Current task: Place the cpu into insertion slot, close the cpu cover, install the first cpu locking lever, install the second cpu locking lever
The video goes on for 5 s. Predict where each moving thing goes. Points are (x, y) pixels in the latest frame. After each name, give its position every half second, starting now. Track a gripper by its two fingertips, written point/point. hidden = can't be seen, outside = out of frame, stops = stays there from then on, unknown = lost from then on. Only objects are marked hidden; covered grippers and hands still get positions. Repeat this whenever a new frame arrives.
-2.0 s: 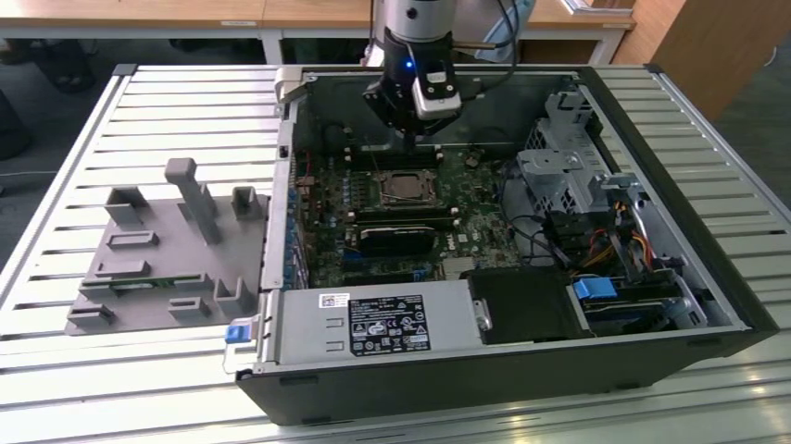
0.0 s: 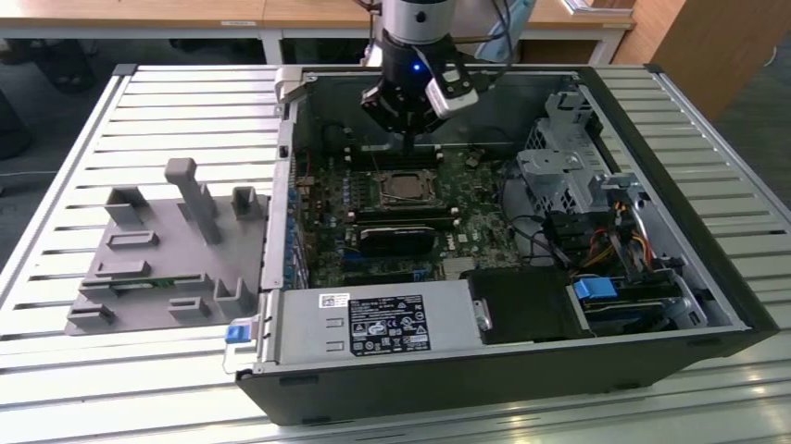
gripper: (407, 159)/(407, 159) (404, 159)/(404, 159) (398, 160)/(397, 160) (390, 160)/(390, 160) (381, 161)/(381, 161) (374, 161)/(373, 161) (368, 162)/(367, 162) (364, 162)/(364, 162) (362, 162)/(362, 162) stops

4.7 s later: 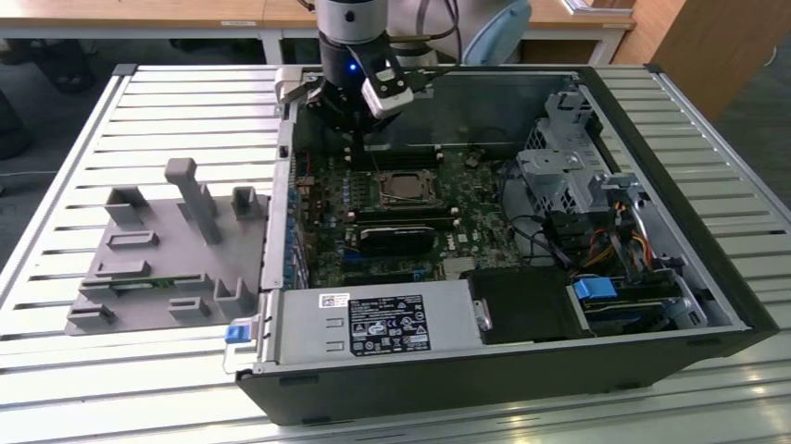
metal cpu locking lever: (374, 160) (374, 160) (375, 160) (375, 159) (379, 158) (389, 159) stops
gripper: (359, 160)/(359, 160) (359, 157)/(358, 157) (359, 156)/(359, 156) (363, 155)/(363, 155) (371, 155)/(371, 155) (381, 156)/(380, 156) (382, 156)/(382, 156) (382, 153)/(381, 153) (385, 154)/(384, 154) (391, 156)/(391, 156) (394, 157)/(394, 157)

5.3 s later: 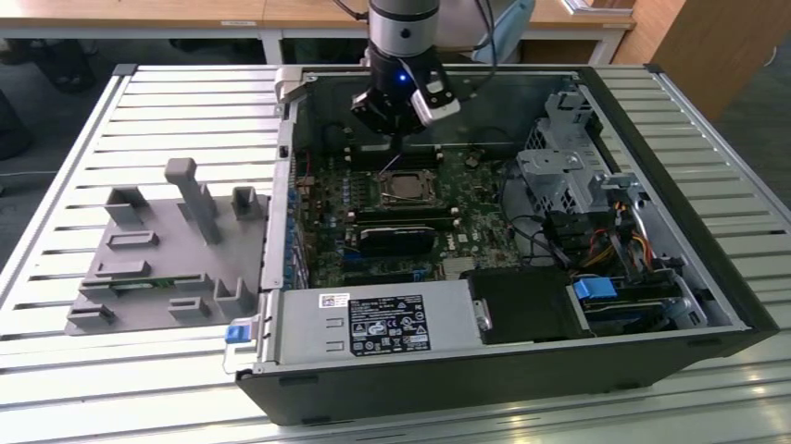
gripper: (395, 158)/(395, 158) (400, 159)/(399, 159) (403, 161)/(402, 161) (404, 162)/(404, 162) (407, 163)/(406, 163) (409, 165)/(409, 165) (411, 167)/(411, 167) stops

